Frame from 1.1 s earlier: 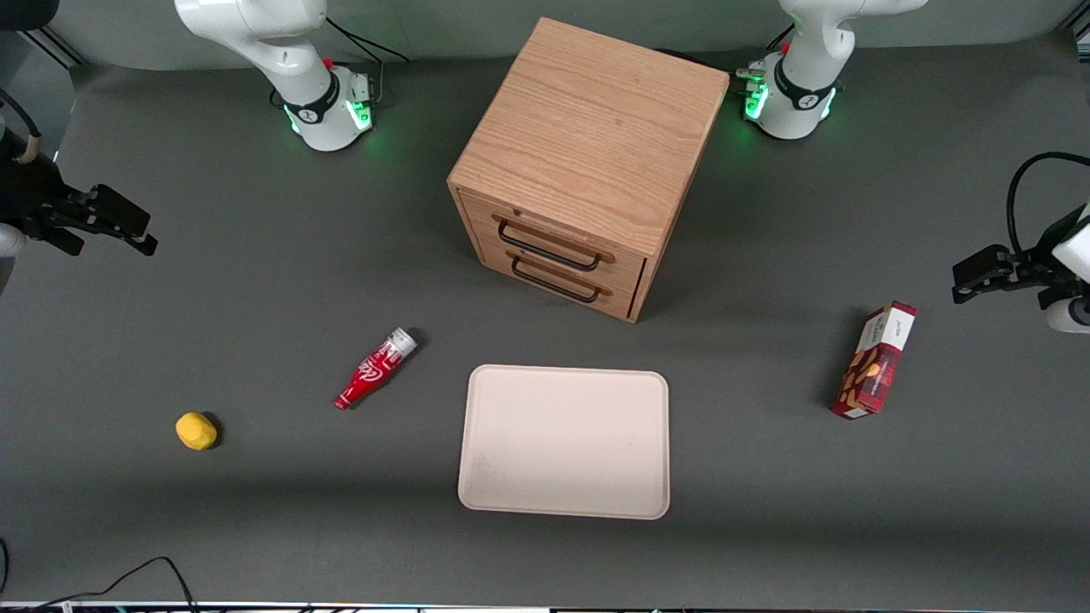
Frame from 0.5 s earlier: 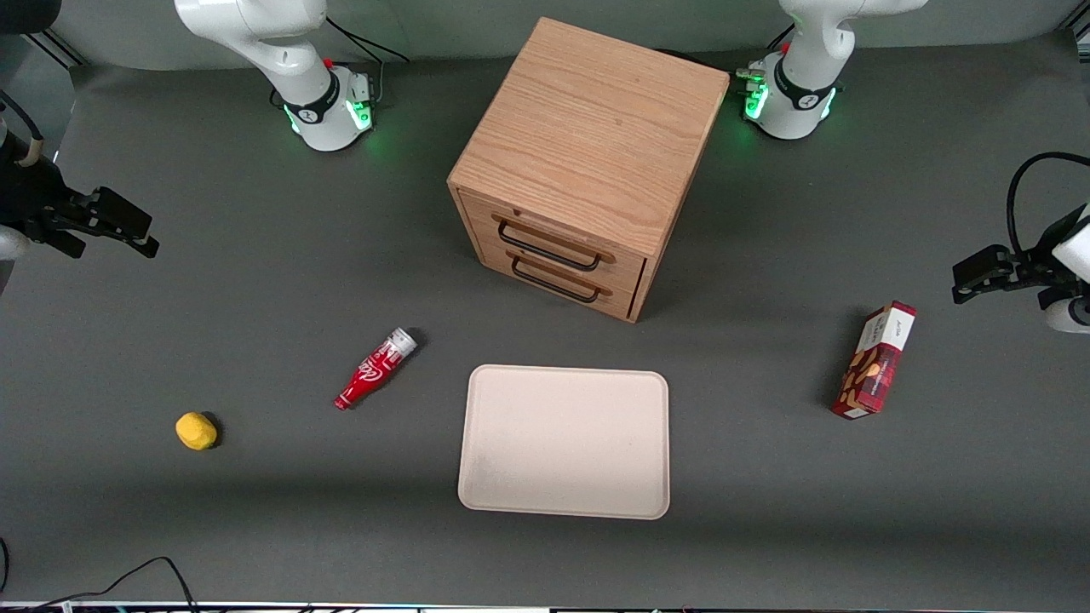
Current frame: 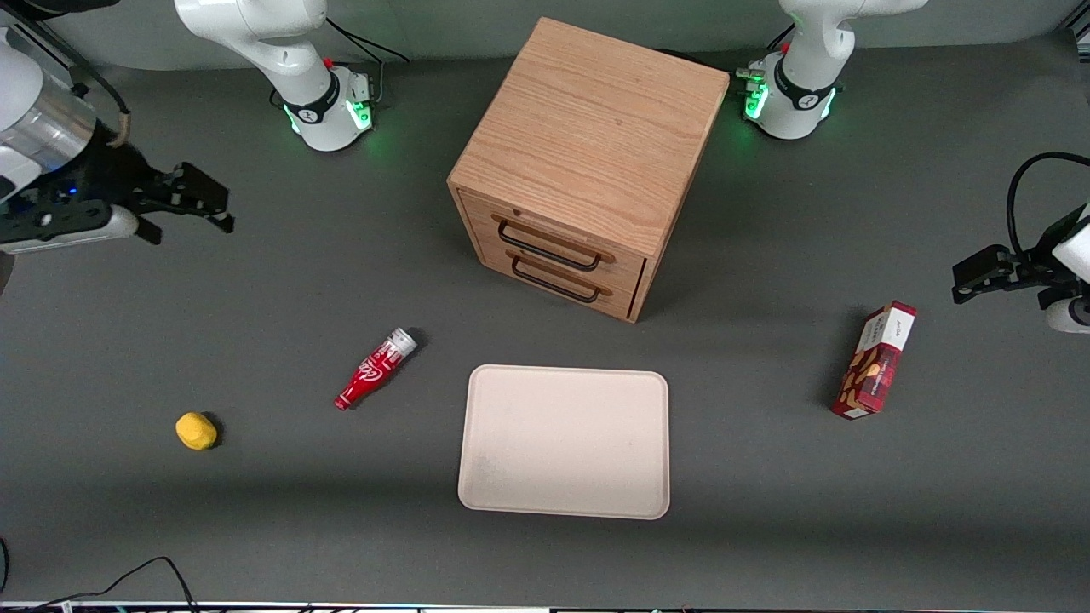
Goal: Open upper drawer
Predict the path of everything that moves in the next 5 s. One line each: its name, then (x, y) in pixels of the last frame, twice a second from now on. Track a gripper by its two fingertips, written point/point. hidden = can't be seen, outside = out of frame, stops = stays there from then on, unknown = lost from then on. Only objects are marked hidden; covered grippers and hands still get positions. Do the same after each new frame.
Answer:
upper wooden drawer with black handle: (584, 174) (584, 174) (584, 174) (584, 174) (584, 174) (584, 174) (584, 174) (584, 174) (574, 193) (557, 228) (543, 258)
gripper: (163, 238)/(230, 228) (253, 231)/(309, 202) (341, 228)/(386, 180) (426, 254)/(460, 200) (479, 282)/(509, 229) (516, 291)/(542, 240) (523, 293)/(547, 243) (525, 302)/(549, 253) (507, 322)/(533, 274) (479, 358)/(510, 311) (466, 389)/(499, 343)

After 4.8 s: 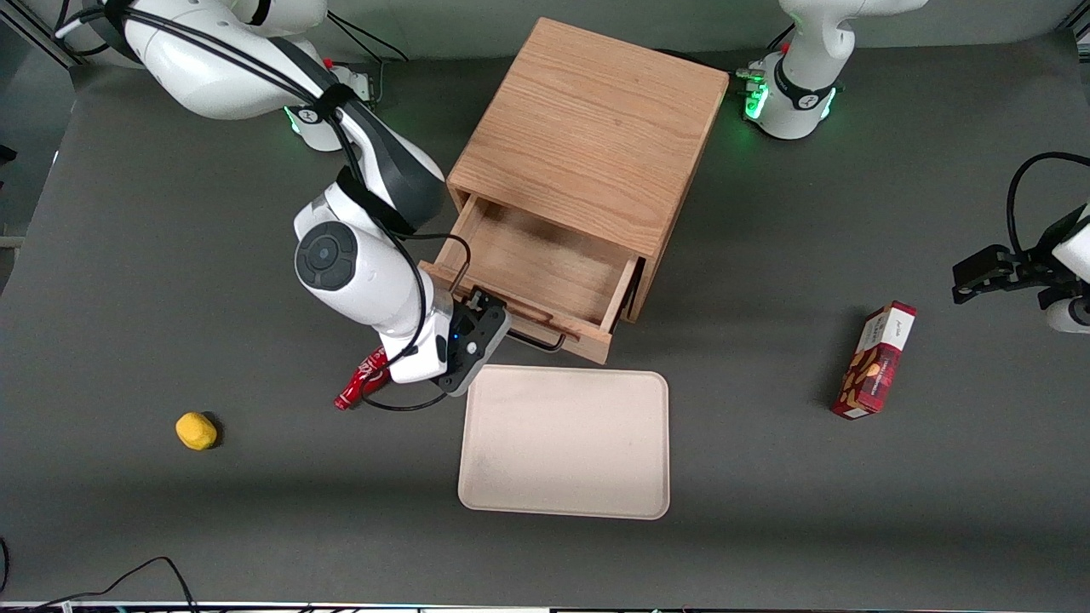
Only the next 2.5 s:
upper wooden drawer with black handle: (550, 243) (534, 276) (531, 283) stops
gripper: (470, 376)/(503, 330) (445, 412)/(481, 367) (441, 416)/(479, 371) (457, 388)/(502, 349) (314, 339)/(377, 310) (99, 283)/(164, 290)

